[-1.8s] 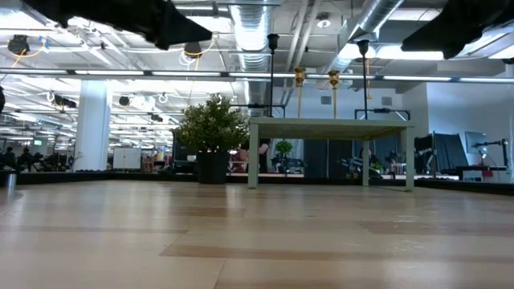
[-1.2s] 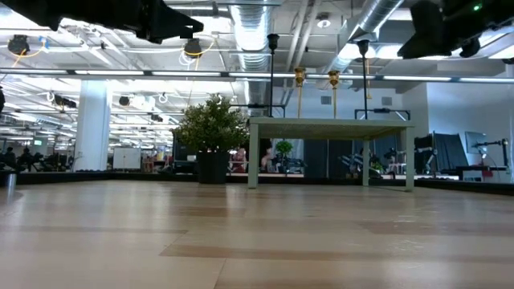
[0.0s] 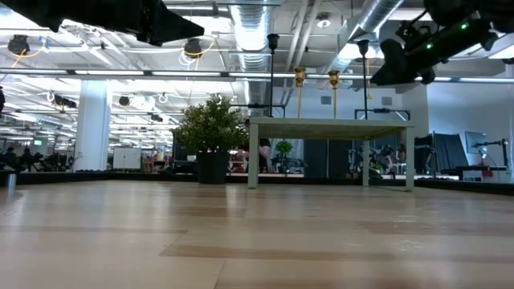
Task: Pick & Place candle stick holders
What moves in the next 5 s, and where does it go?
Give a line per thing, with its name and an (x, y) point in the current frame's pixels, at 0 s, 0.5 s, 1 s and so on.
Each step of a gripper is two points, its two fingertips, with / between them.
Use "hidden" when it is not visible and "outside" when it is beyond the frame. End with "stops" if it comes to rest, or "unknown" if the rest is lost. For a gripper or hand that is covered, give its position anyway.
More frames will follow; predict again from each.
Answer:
robot's right gripper: (370, 81)/(375, 83) (361, 88)/(371, 91) (358, 90)/(364, 92) (361, 91)/(362, 91) (357, 91)/(358, 91) (361, 88)/(362, 89) (360, 88)/(365, 89) (366, 86)/(376, 90) (383, 78)/(388, 88) (391, 79)/(390, 88) (382, 84)/(379, 89)

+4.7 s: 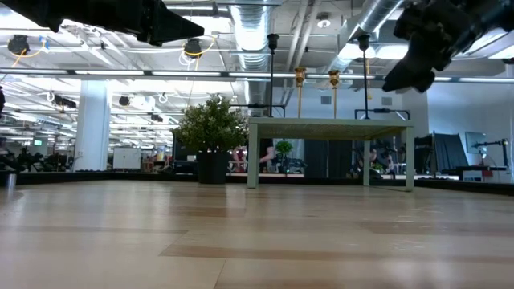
robot's left gripper: (200, 30)/(200, 30) (200, 30)/(200, 30) (200, 30)/(200, 30) (200, 30)/(200, 30) (200, 30)/(200, 30) (197, 21)/(197, 21) (148, 8)/(147, 8) (77, 43)/(76, 43) (45, 48)/(44, 47) outside outside
robot's right gripper: (387, 83)/(385, 89) (378, 79)/(375, 84) (378, 79)/(375, 84) (378, 79)/(375, 84) (379, 79)/(376, 84) (378, 79)/(375, 84) (370, 66)/(367, 72) stops

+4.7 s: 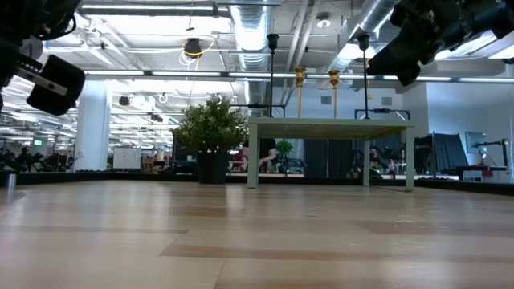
robot's left gripper: outside outside outside outside outside outside outside outside outside outside (95, 41)/(93, 40)

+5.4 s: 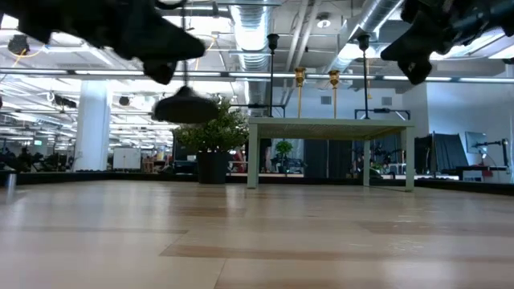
tall black candlestick holder: (186, 59) (246, 48) (291, 44) (309, 46) (317, 55) (322, 61) (323, 65) (324, 68) stops
robot's left gripper: (192, 43)/(191, 43) (250, 38)/(250, 38) (296, 37)/(296, 37) (318, 48)/(319, 48) (329, 69)/(329, 69) (328, 77)/(329, 77) (329, 85)/(329, 84) (329, 87)/(330, 87) (331, 86)/(331, 86) (326, 95)/(329, 93) (324, 94)/(333, 90)
robot's right gripper: (382, 58)/(382, 58) (415, 52)/(415, 52) (425, 75)/(425, 75) (404, 47)/(404, 47) (407, 36)/(407, 36) stops

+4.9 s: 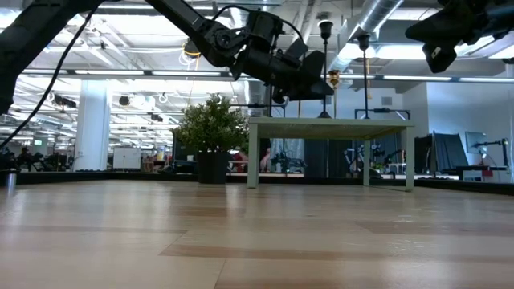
robot's left gripper: (324, 94)/(332, 91) (319, 76)/(327, 71) (298, 51)/(304, 45) (261, 39)/(262, 38) (202, 40)/(202, 39) (195, 43)/(194, 43) (188, 39)/(187, 39) (182, 16)/(182, 15) (144, 9)/(143, 8) (137, 18)/(136, 17) (138, 51)/(138, 50)

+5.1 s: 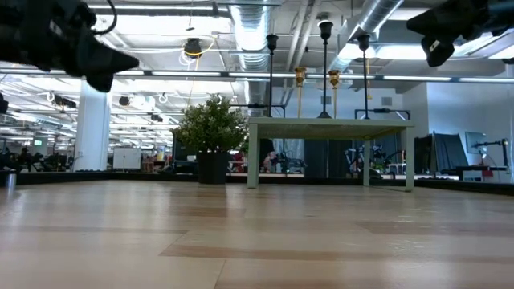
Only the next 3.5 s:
robot's left gripper: (137, 64)/(137, 63) (133, 86)/(133, 86) (132, 96)/(132, 95) stops
robot's right gripper: (407, 28)/(407, 28) (407, 28)/(407, 28) (412, 18)/(412, 18) (431, 2)/(431, 2) (411, 41)/(411, 41) (408, 76)/(408, 76) (409, 82)/(409, 82) (409, 82)/(409, 82)

